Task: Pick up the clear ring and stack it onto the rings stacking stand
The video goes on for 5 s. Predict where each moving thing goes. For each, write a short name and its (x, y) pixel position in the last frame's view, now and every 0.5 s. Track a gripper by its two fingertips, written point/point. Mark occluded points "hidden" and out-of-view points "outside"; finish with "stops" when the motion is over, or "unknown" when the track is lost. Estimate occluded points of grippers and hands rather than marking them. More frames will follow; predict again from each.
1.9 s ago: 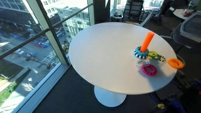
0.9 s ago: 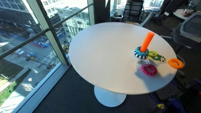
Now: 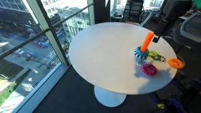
clear ring: (143, 64) (143, 64) (143, 64) (143, 64) (143, 64) (143, 64) (143, 64) (143, 64) (143, 64) (142, 64) (142, 60)
gripper: (163, 36)/(155, 42) (159, 44)/(151, 50) (153, 49)/(146, 55) (152, 56)/(145, 61) (150, 59)/(143, 65) (147, 60)/(140, 66) (145, 61)/(138, 67) (144, 63)/(137, 69) (143, 65)/(138, 71) (141, 67)/(138, 69) (141, 64)/(139, 66)

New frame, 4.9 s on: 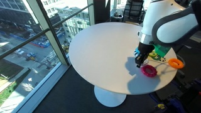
clear ring: (142, 62) (142, 54) (145, 41) (148, 30) (151, 23) (152, 26) (153, 29) (155, 31) (155, 32) stops
gripper: (141, 65)/(138, 67) (141, 57)/(138, 59) (142, 44)/(139, 46) (144, 30)/(141, 32) (147, 25)/(144, 26) (148, 27)/(145, 28) (149, 31)/(147, 32) (151, 33)/(148, 34) stops

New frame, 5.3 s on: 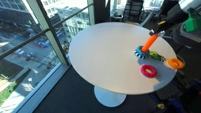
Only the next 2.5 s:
clear ring: (158, 33) (151, 42) (144, 50) stops
gripper: (153, 35)/(150, 35) (158, 34)/(150, 35) (160, 38)/(150, 40) (167, 41)/(157, 44) (178, 34)/(167, 37) (185, 22)/(173, 26)

